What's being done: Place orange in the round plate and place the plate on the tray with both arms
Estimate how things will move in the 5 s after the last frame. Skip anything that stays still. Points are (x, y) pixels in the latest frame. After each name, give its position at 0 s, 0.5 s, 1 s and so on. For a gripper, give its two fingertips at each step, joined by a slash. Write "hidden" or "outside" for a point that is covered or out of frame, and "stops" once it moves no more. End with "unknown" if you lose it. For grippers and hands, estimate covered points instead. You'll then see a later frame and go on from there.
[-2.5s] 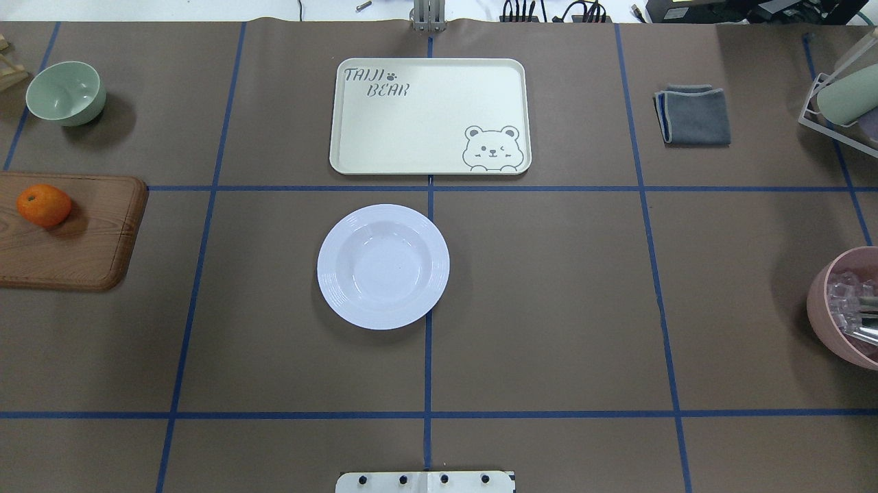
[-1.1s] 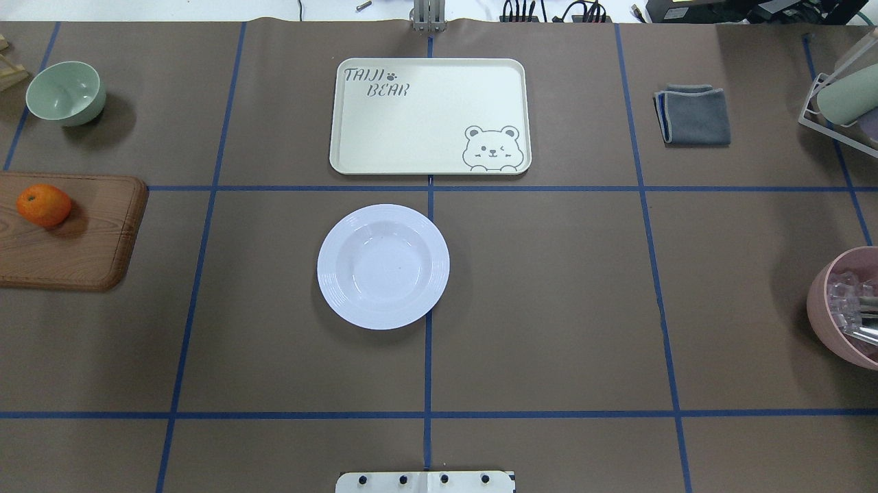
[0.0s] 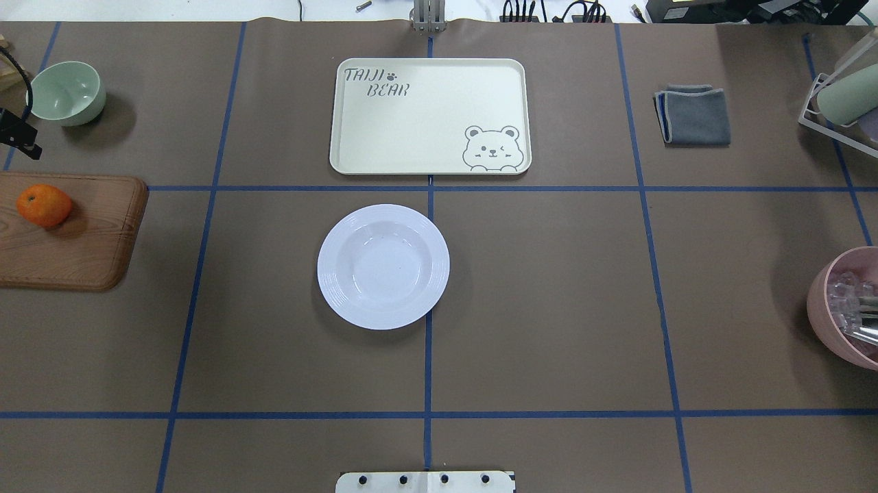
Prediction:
orange: (44, 205) (44, 205) (44, 205) (44, 205) (44, 205) (44, 205) (44, 205) (44, 206) (58, 195) (128, 150) (279, 182)
robot's left gripper: outside/(34, 153) outside/(40, 163) (2, 174)/(53, 178) (14, 188)/(64, 193) (14, 194)/(64, 198) (15, 195)/(65, 200) (17, 196)/(66, 200) (17, 202)/(63, 207) (33, 202)/(71, 205) (109, 147)/(149, 144) (275, 188)/(314, 177)

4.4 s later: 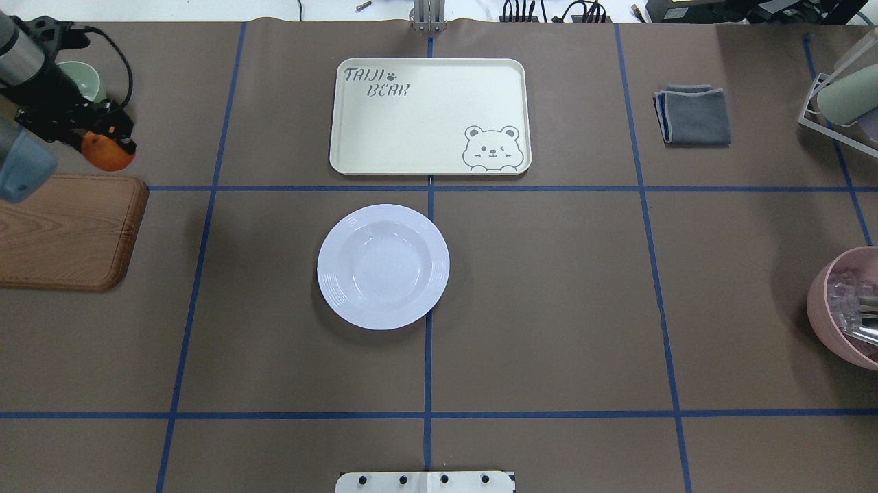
orange: (107, 149) (267, 171) (361, 251) (380, 261) (389, 263) (393, 262) stops
robot's left gripper: (94, 153)/(133, 151) (259, 177)/(299, 166) (341, 255)/(381, 244) (361, 267)/(400, 258) (321, 243)/(373, 230) (243, 193)/(297, 187) (174, 156)/(229, 152) (140, 130)/(195, 134) (122, 124)/(177, 129) (110, 122)/(166, 127) (109, 125)/(164, 129)
robot's right gripper: outside outside outside outside outside (805, 142)/(860, 156) (667, 169)/(712, 187) (559, 173)/(598, 195) (485, 200)/(522, 222) (458, 232)/(490, 252) (439, 236)/(471, 256)

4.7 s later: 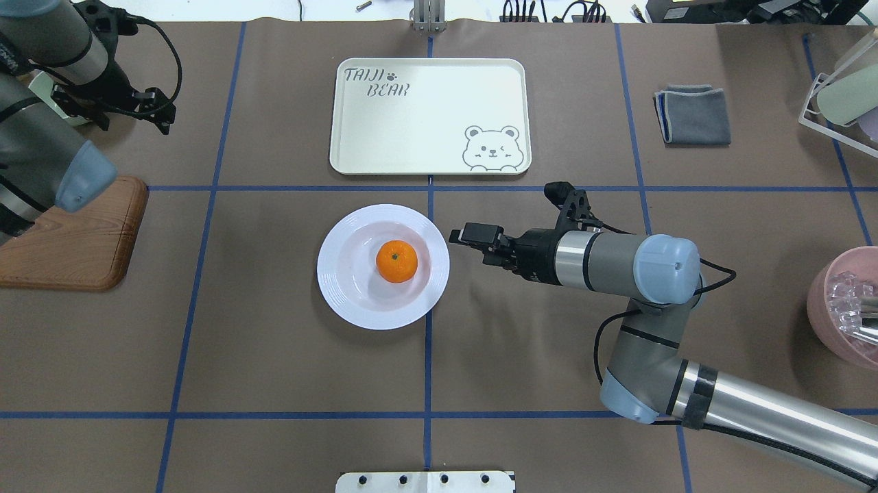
orange: (397, 260) (397, 260) (397, 260) (397, 260) (397, 260) (396, 260) (395, 260) (390, 259) (382, 258) (373, 254) (357, 246)
round white plate: (383, 266) (383, 266) (383, 266) (383, 266) (383, 266) (381, 266) (380, 266) (375, 264) (368, 262) (359, 259) (343, 253)
robot's left gripper: (108, 124)/(164, 128) (110, 124)/(165, 129) (99, 116)/(154, 120) (90, 110)/(146, 114) (85, 107)/(142, 110) stops
robot's right gripper: (451, 236)/(482, 256) (435, 236)/(466, 257) (426, 236)/(459, 258) (422, 244)/(456, 266) (412, 250)/(445, 272) (401, 249)/(435, 271) (399, 250)/(434, 272) (397, 250)/(430, 271) (389, 248)/(419, 268) (388, 249)/(414, 266) (382, 245)/(396, 254)

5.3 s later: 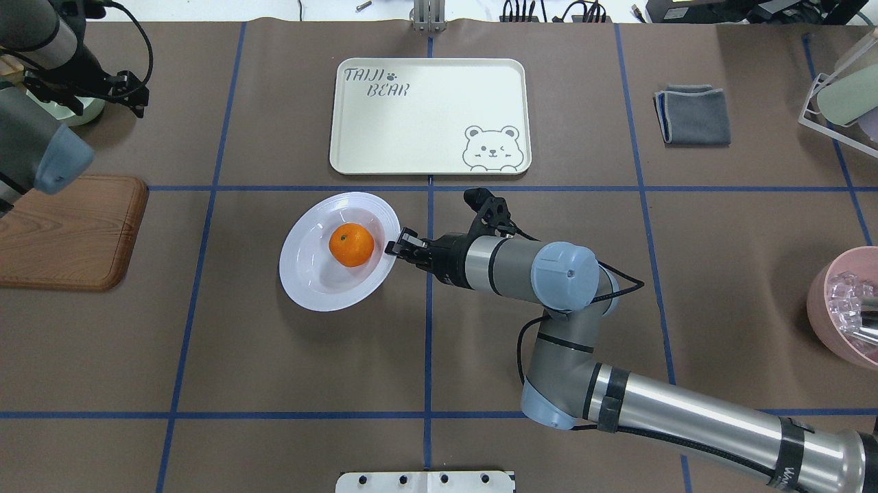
orange: (351, 245) (327, 236) (306, 212) (323, 150) (390, 74) (404, 78) (411, 85) (409, 99) stops
round white plate: (340, 251) (336, 247) (321, 223) (336, 163) (400, 88) (411, 89) (419, 96) (422, 111) stops
robot's left gripper: (81, 108)/(138, 112) (79, 111)/(135, 115) (77, 112)/(134, 115) (77, 112)/(134, 116) (73, 111)/(131, 115) (69, 109)/(127, 115) (63, 106)/(121, 112) (59, 103)/(118, 109) (59, 100)/(118, 106) (51, 95)/(110, 102) (30, 100)/(90, 107)
robot's right gripper: (384, 246)/(389, 250) (380, 244)/(382, 245) (366, 218)/(368, 220) (380, 163)/(382, 165) (444, 98)/(445, 101) (454, 93)/(455, 95) (441, 124)/(442, 126) (461, 124)/(465, 132) (488, 133)/(521, 162) (581, 121)/(624, 143) (730, 127)/(786, 129)

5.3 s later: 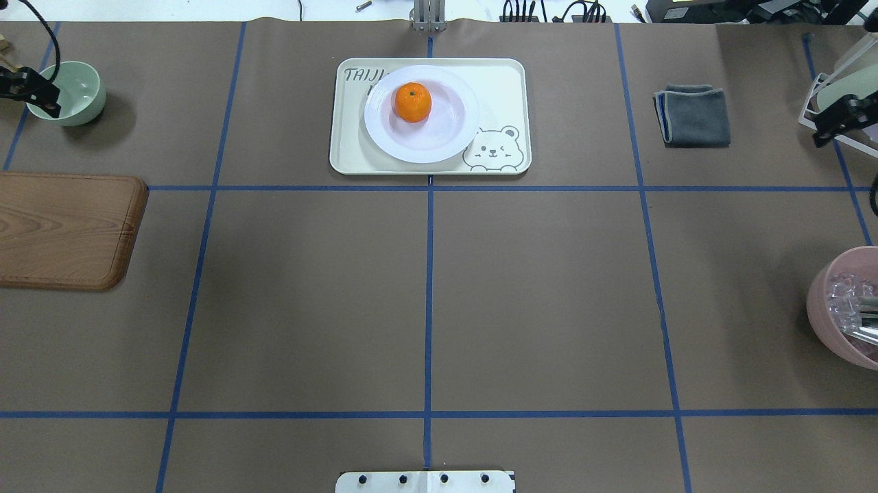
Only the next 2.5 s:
robot's left gripper: outside/(49, 111) outside outside outside outside outside
robot's right gripper: (819, 145)/outside outside outside outside stops

